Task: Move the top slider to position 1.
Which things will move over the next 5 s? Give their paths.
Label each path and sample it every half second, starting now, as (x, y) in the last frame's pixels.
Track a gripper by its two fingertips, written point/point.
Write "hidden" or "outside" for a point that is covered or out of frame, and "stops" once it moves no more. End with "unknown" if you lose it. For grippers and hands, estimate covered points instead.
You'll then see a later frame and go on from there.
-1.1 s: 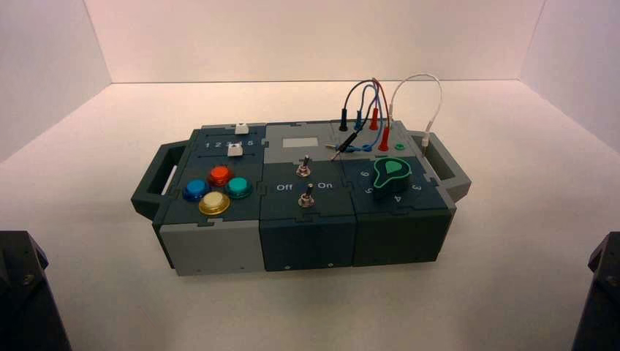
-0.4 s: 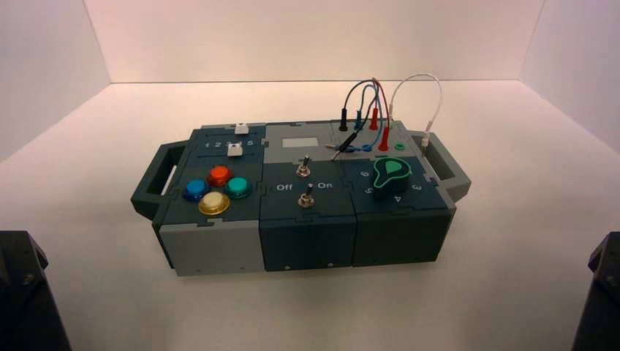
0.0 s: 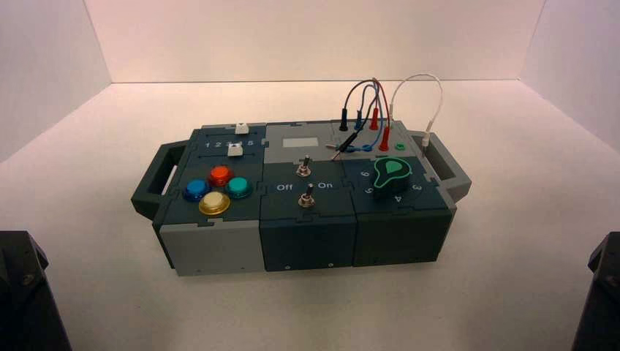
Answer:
white slider knob: (241, 128) (241, 128) (241, 128) (241, 128) (241, 128) (241, 128) (241, 128) (241, 128) (239, 128) (232, 129) (223, 129)
robot's left gripper: outside (139, 38)/(139, 38) (143, 48)/(143, 48) (142, 52)/(142, 52) (141, 54)/(141, 54) (141, 61)/(141, 61) stops
robot's right gripper: outside outside (418, 24)/(419, 24) (350, 47)/(350, 47) (308, 77)/(308, 77) (276, 100)/(276, 100) (266, 116)/(266, 116) (257, 127)/(257, 127) (252, 127)/(253, 127) (241, 127)/(242, 127) (220, 129)/(221, 129)

